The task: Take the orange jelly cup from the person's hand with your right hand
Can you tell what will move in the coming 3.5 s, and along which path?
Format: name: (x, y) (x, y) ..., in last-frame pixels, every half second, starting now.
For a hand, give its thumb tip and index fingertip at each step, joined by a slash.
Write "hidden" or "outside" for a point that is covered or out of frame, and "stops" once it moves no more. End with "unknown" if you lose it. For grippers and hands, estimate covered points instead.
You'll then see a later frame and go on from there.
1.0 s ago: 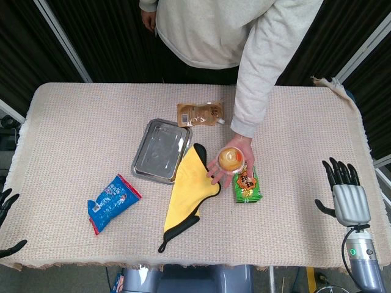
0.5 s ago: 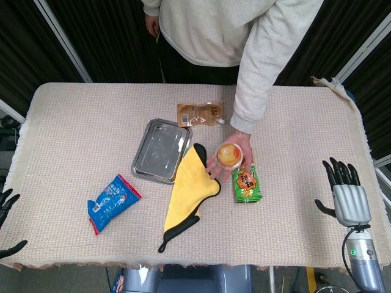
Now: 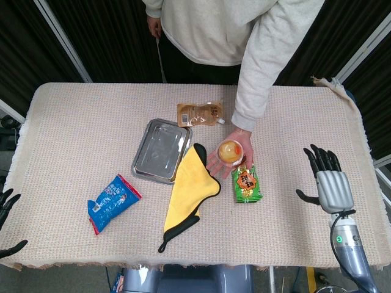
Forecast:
orange jelly cup: (230, 153) (229, 152) (228, 153) (228, 154) (226, 156) (233, 153) (271, 169) (285, 180)
right robot hand: (297, 190)/(304, 148) (262, 170)/(267, 130) (236, 170)/(239, 135) (228, 168)/(231, 138) (222, 166)/(224, 143) (229, 165)/(232, 141) (267, 180)/(271, 156) (285, 191)/(289, 167)
human hand on the right: (249, 169)/(223, 179) (248, 169)/(222, 179) (247, 170)/(222, 180) (246, 171)/(222, 181) (243, 172)/(220, 183) (239, 170)/(215, 180) stops

